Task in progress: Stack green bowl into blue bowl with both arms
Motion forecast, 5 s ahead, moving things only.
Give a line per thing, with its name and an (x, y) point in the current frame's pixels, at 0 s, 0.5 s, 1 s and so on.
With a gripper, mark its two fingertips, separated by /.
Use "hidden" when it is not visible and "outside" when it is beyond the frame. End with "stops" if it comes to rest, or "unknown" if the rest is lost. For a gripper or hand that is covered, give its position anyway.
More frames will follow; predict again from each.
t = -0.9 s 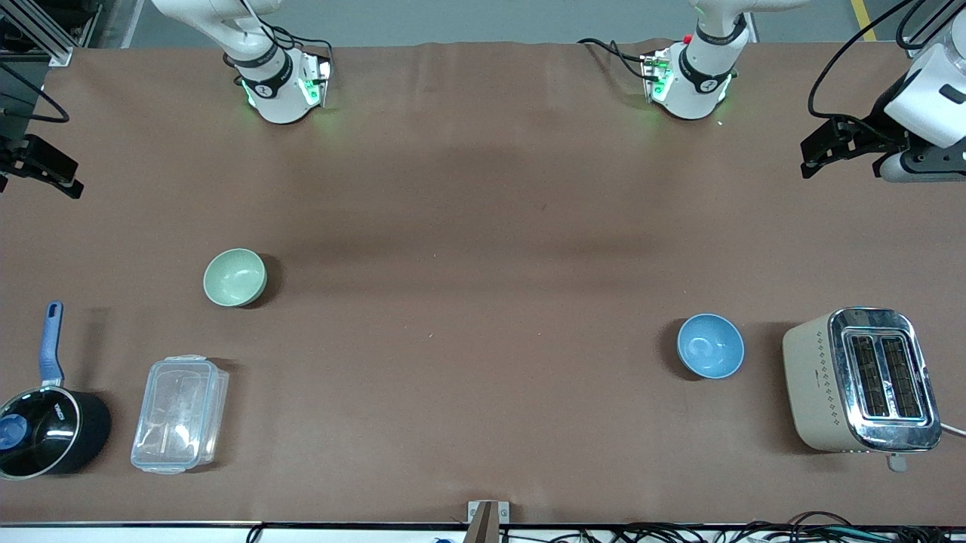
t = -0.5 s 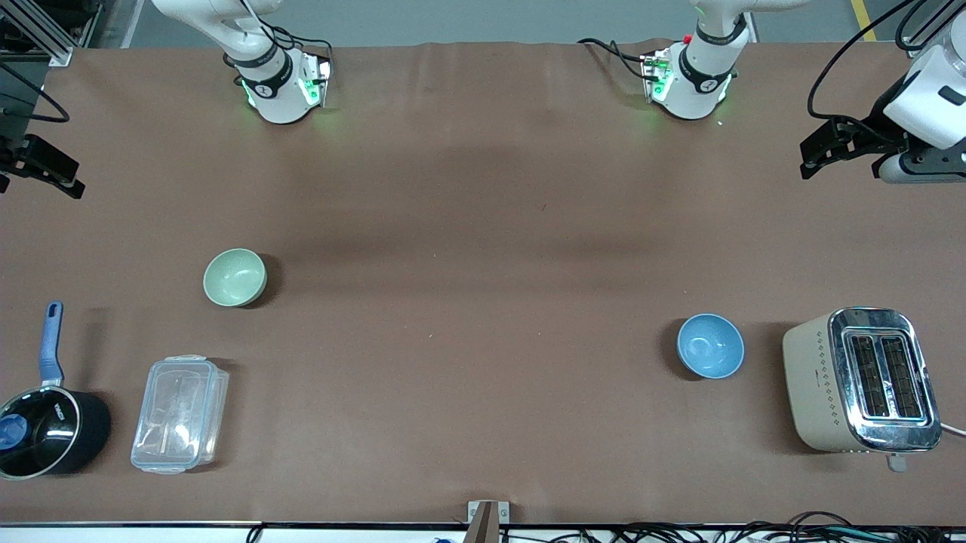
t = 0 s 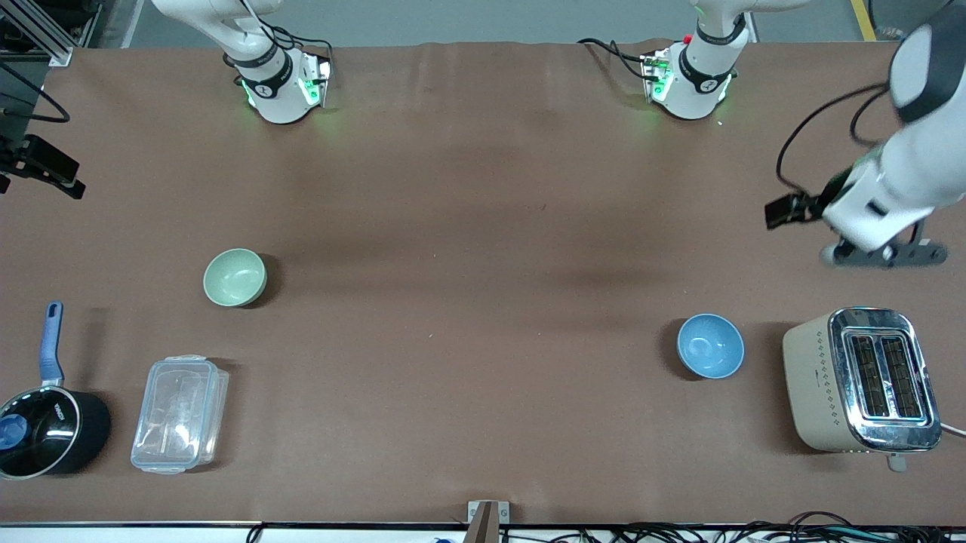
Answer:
green bowl: (235, 278) (235, 278) (235, 278) (235, 278) (235, 278) (251, 279) (293, 282) (339, 281) (396, 274) (454, 267) (481, 266)
blue bowl: (709, 345) (709, 345) (709, 345) (661, 337) (602, 327) (549, 312) (506, 289) (477, 273) stops
robot's left gripper: (769, 229)/(827, 228) (721, 314)/(768, 314) (724, 337)/(762, 338) (733, 341)/(742, 341) (687, 350)/(689, 350) (548, 296)/(550, 296) (508, 274)/(511, 275) (494, 288)/(517, 290) (608, 319)/(661, 321) (766, 296)/(830, 303) (786, 250)/(854, 255)
robot's right gripper: (10, 188)/(79, 193) (83, 227)/(140, 229) (161, 266)/(204, 267) (185, 272)/(224, 274) (200, 274)/(222, 276) (204, 275)/(206, 275) (206, 281)/(208, 281) (324, 270)/(326, 271) (431, 247)/(433, 248) (453, 254)/(455, 254) (455, 253)/(457, 253)

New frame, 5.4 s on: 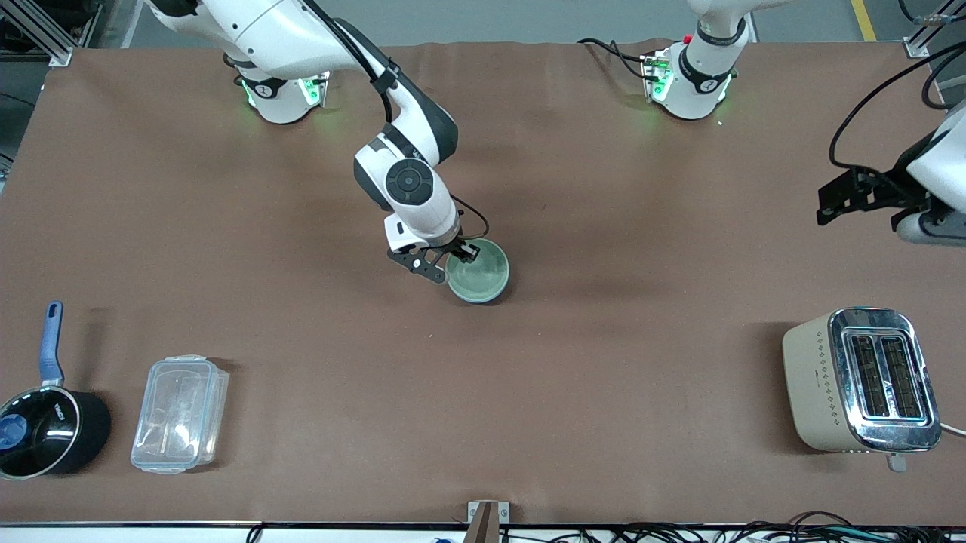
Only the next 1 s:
robot's left gripper: (821, 220)/(889, 226) (812, 175)/(879, 179) (816, 174)/(883, 177)
robot's right gripper: (447, 250)/(464, 259) (329, 247)/(371, 269) (115, 222)/(174, 235)

